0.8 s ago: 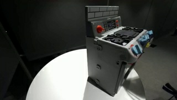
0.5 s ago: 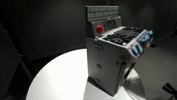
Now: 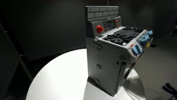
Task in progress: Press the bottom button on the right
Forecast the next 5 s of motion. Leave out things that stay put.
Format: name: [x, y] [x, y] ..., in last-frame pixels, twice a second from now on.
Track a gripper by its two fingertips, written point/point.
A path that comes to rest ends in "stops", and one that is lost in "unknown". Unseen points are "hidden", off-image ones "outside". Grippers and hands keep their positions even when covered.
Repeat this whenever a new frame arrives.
robot gripper: outside [159, 26]/[167, 24] [143, 21]/[152, 20] [138, 21]/[147, 20] [135, 22]/[144, 21] [130, 23]/[139, 22] [125, 25]/[134, 23] [121, 26]/[130, 24] [119, 27]/[128, 25] [118, 27]/[127, 25] [120, 27]/[128, 25]

